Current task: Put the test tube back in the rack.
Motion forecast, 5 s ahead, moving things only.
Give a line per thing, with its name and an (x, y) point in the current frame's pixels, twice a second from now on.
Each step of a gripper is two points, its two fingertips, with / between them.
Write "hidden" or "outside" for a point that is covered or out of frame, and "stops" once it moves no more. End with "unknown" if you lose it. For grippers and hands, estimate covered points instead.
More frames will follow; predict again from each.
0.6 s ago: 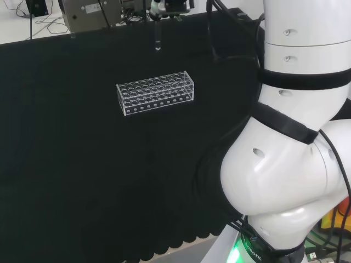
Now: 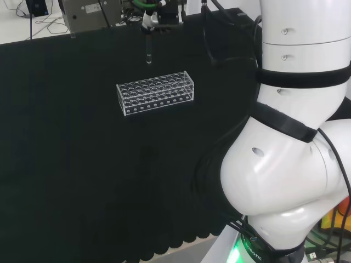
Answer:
clear test tube: (149, 44) (145, 51) (142, 57) (140, 62) (142, 62) (142, 63) (142, 64) (143, 66) (143, 70) (143, 73) (144, 78)
robot gripper: (148, 34)/(150, 29) (144, 41)/(146, 36) (140, 48)/(143, 43) (139, 53)/(141, 47) (140, 53)/(143, 48) (141, 54)/(143, 49) (141, 55)/(143, 50) (141, 57)/(144, 52) (141, 60)/(144, 55) (141, 64)/(144, 58) (142, 68)/(144, 63)

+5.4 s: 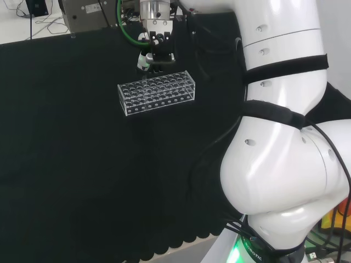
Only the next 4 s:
robot gripper: (143, 73)/(145, 68) (141, 77)/(144, 69) (141, 79)/(144, 69) (142, 77)/(145, 67) (143, 76)/(146, 66) (142, 71)/(144, 60) (141, 70)/(144, 59) (141, 67)/(143, 57) (139, 52)/(140, 42)

